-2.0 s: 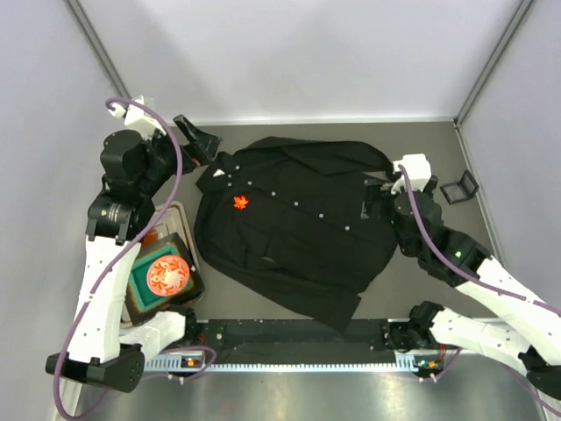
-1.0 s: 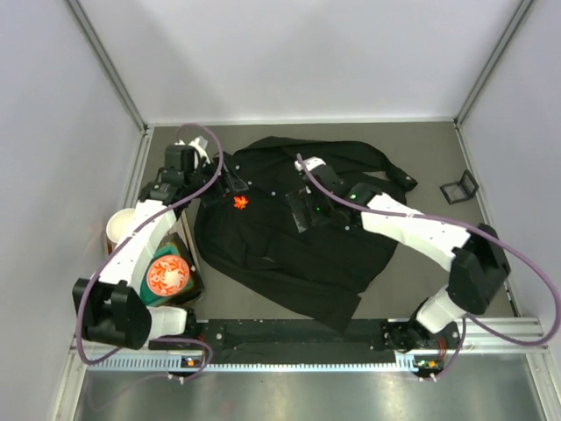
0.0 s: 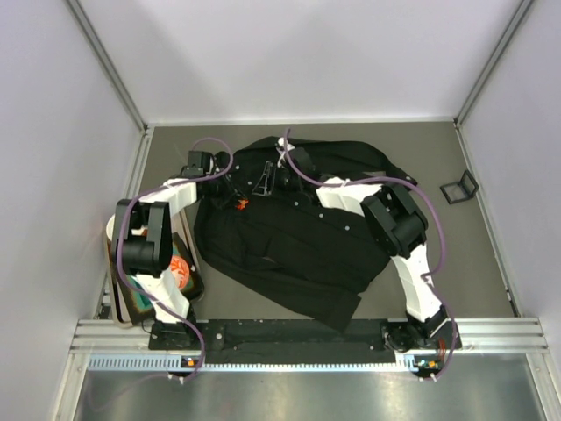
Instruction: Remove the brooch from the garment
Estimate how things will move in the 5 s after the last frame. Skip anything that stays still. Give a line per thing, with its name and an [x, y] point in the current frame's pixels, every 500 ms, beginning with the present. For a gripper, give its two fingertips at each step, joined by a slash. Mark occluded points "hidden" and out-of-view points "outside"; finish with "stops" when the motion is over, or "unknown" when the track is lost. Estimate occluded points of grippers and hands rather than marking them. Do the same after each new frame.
left gripper: [244, 198]/[224, 206] [238, 193]/[224, 201] [237, 193]/[224, 201] [237, 193]/[224, 201] [236, 193]/[224, 201] [232, 182]/[219, 192] [230, 203]/[212, 215] [236, 207]/[215, 218] [239, 205]/[219, 215] [237, 203]/[221, 212] [237, 202]/[222, 211]
right gripper: [252, 191]/[266, 196] [245, 196]/[259, 200] [242, 200]/[248, 205] [239, 200]/[244, 204] [238, 200]/[242, 203] [233, 201]/[239, 203] [233, 201]/[239, 203] [233, 195]/[239, 199] [234, 192]/[240, 196] stops

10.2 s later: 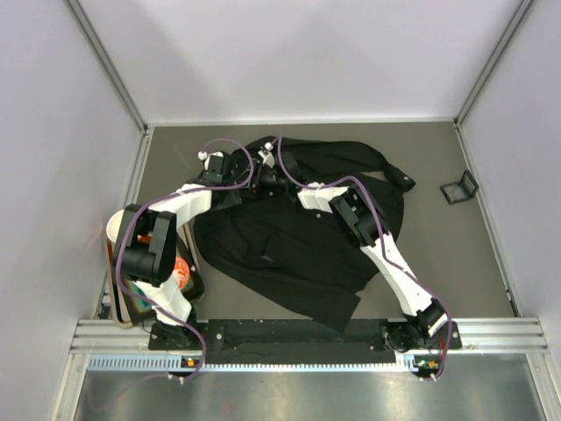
left gripper: [241, 199]/[227, 207] [244, 199]/[228, 207] [246, 200]/[230, 207] [242, 201]/[230, 207] [241, 200]/[230, 206] [240, 199]/[229, 206] [236, 199]/[225, 207] [231, 199]/[221, 207] [227, 197]/[218, 205] stops
right gripper: [240, 188]/[245, 192] [241, 187]/[247, 192] [243, 187]/[248, 191] [242, 187]/[247, 192] [241, 191]/[247, 195] [239, 194]/[244, 198] [235, 195]/[240, 199] [232, 194]/[237, 197] stops

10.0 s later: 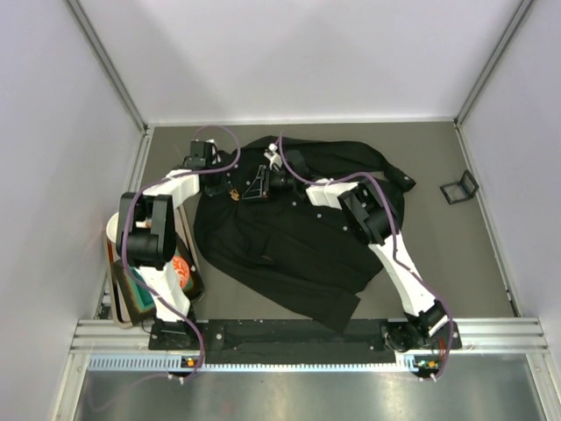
left gripper: [230, 185]/[216, 194] [228, 183]/[213, 191] [227, 184]/[211, 192] [226, 184]/[210, 192] [226, 184]/[210, 192] [226, 185]/[210, 192] [226, 185]/[210, 193] [226, 193]/[210, 205] [228, 209]/[213, 221] stops
right gripper: [242, 195]/[245, 199] [230, 197]/[244, 202] [225, 197]/[238, 202] [226, 195]/[238, 202] [226, 195]/[238, 202] [227, 196]/[239, 203] [229, 196]/[240, 203] [235, 195]/[242, 201] stops

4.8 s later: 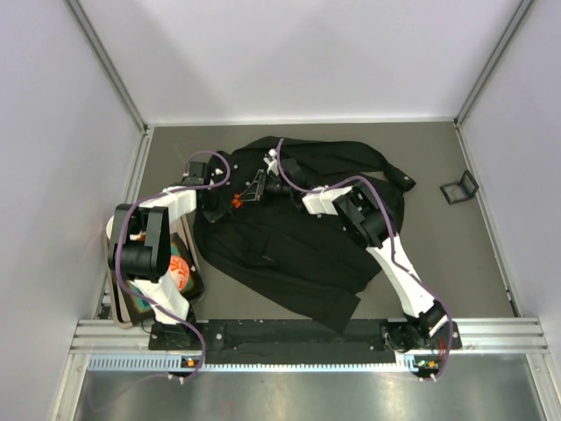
red maple leaf brooch: [237, 201] [236, 200] [237, 205] [233, 202] [231, 201] [242, 212] [272, 222] [284, 214] [287, 212] [287, 212] [284, 216]
left gripper: [228, 210]/[213, 222] [228, 210]/[213, 222] [228, 210]/[213, 222] [225, 208]/[209, 220] [222, 204]/[204, 217] [225, 198]/[202, 215] [265, 214]/[252, 224] [267, 217]/[257, 228] [275, 218]/[268, 229] [283, 219]/[278, 231] [286, 220]/[283, 232]
right gripper: [238, 197]/[241, 201] [238, 197]/[240, 201] [238, 202]/[241, 205] [236, 199]/[239, 202] [234, 199]/[236, 202] [245, 208]/[248, 212] [275, 218]/[277, 222] [286, 209]/[289, 214] [289, 207]/[291, 212] [288, 208]/[291, 213] [284, 211]/[289, 217]

